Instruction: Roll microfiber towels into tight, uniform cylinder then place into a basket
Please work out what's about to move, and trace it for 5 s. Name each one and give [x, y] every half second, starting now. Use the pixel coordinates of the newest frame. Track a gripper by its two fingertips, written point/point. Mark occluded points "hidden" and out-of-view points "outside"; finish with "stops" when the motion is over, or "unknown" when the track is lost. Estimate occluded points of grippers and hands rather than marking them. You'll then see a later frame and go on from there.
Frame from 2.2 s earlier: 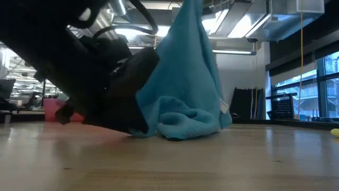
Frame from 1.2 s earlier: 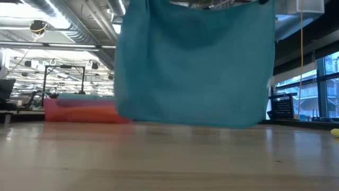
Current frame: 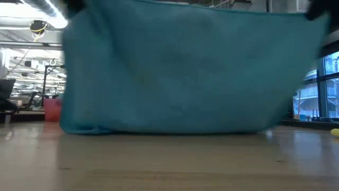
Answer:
blue microfiber towel: [190, 72] [193, 66] [198, 66] [202, 74] [193, 75] [191, 72] [197, 84] [209, 86] [218, 89] [227, 91] [225, 91]
robot's left gripper: [87, 14]/[87, 14] [1, 12]/[1, 12] outside [147, 7]/[147, 7] [143, 19]/[143, 19] [136, 20]/[136, 20] [107, 41]/[107, 41] [119, 42]/[119, 42] [145, 48]/[145, 48] [160, 22]/[160, 22] [112, 17]/[112, 17]
robot's right gripper: [313, 15]/[313, 15] outside outside [284, 5]/[284, 5] [256, 18]/[256, 18] [251, 17]/[251, 17] [292, 37]/[292, 37] [334, 51]/[333, 51] outside outside outside

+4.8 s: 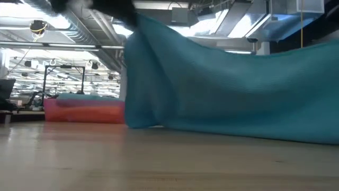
blue microfiber towel: [232, 93] [214, 88] [200, 65] hidden [217, 110] [221, 116] [228, 127] [233, 136] [233, 136] [221, 137] [207, 140]
robot's left gripper: [141, 27]/[141, 27] outside outside outside [75, 1]/[75, 1] [98, 77]/[98, 77] [150, 67]/[150, 67] [150, 95]/[150, 95] [158, 111]/[158, 111] [141, 130]/[141, 130] [78, 129]/[78, 129]
robot's right gripper: outside outside outside outside outside [298, 78]/[298, 78] [284, 84]/[284, 84] [281, 65]/[281, 63] [272, 60]/[265, 66] [308, 114]/[308, 114] [327, 138]/[326, 138]

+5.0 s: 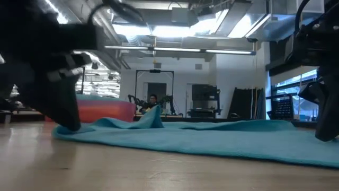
blue microfiber towel: [207, 140] [207, 140] [207, 140] [204, 140] [200, 140] [196, 140] [186, 139] [176, 138] [175, 140] [179, 142] [186, 142]
robot's left gripper: [78, 129]/[78, 129] [109, 95]/[109, 95] [166, 110]/[166, 110] [135, 112]/[135, 112] [127, 87]/[127, 87] [97, 103]/[97, 103] [89, 132]/[89, 132] [17, 135]/[17, 135] outside [46, 91]/[46, 91] [42, 125]/[42, 125]
robot's right gripper: [327, 138]/[326, 138] [326, 139]/[326, 139] [323, 139]/[322, 139] [324, 140]/[323, 140] [330, 142]/[329, 142] [331, 143]/[330, 143] [333, 144]/[332, 144] [334, 144]/[333, 144] [336, 145]/[334, 145] [332, 122]/[324, 124] [287, 124]/[286, 122]

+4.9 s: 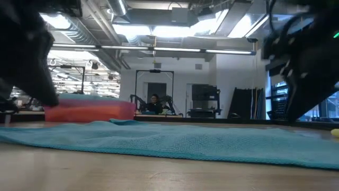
blue microfiber towel: [179, 142] [213, 145] [241, 147] [242, 148] [243, 148] [243, 148] [243, 148] [247, 148] [250, 148] stops
robot's left gripper: [57, 105]/[57, 105] [61, 133]/[61, 133] [102, 120]/[102, 120] [121, 104]/[121, 104] [126, 102]/[126, 102] [125, 116]/[125, 116] [127, 122]/[127, 122] [125, 122]/[125, 122] [105, 120]/[105, 120] [106, 114]/[106, 114] [158, 91]/[158, 91]
robot's right gripper: [290, 119]/[288, 117] [310, 136]/[310, 136] outside outside [215, 95]/[215, 95] [189, 118]/[189, 118] [175, 121]/[176, 121] [189, 126]/[190, 126] [203, 122]/[203, 122] [209, 122]/[209, 122] [218, 87]/[218, 87]

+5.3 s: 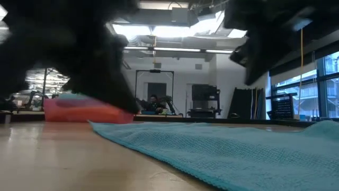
blue microfiber towel: [250, 148] [250, 148] [204, 142] [204, 142] [204, 142] [204, 142] [205, 141] [206, 139] [206, 137] [206, 136] [199, 123]
robot's left gripper: [141, 110]/[141, 110] [106, 123]/[106, 123] [113, 118]/[113, 118] [128, 83]/[128, 83] [95, 54]/[57, 54] [127, 121]/[106, 147] [127, 144]/[111, 171] [129, 148]/[129, 149] [135, 126]/[135, 126] stops
robot's right gripper: [248, 81]/[247, 81] [309, 102]/[306, 102] [283, 101]/[281, 101] [301, 101]/[299, 101] [337, 98]/[334, 99] [334, 98]/[330, 98] [334, 98]/[330, 99] outside outside outside outside

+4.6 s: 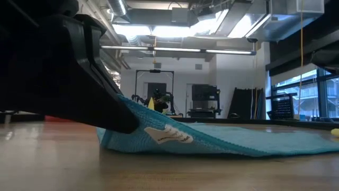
blue microfiber towel: [206, 136] [198, 120] [190, 103] [190, 79] [185, 91] [174, 110] [179, 123] [179, 131] [179, 131] [181, 131] [183, 131]
robot's left gripper: [136, 125]/[136, 125] [135, 126]/[135, 126] [110, 130]/[110, 130] outside [96, 19]/[96, 19] [95, 76]/[95, 76] [115, 99]/[115, 99] [119, 103]/[119, 104] [138, 71]/[139, 69] [114, 100]/[111, 98] [77, 141]/[70, 144]
robot's right gripper: outside outside outside outside [285, 49]/[285, 49] [251, 75]/[251, 75] [242, 107]/[242, 107] [237, 109]/[237, 109] [249, 96]/[244, 98] [236, 103]/[235, 102] [235, 120]/[235, 119]

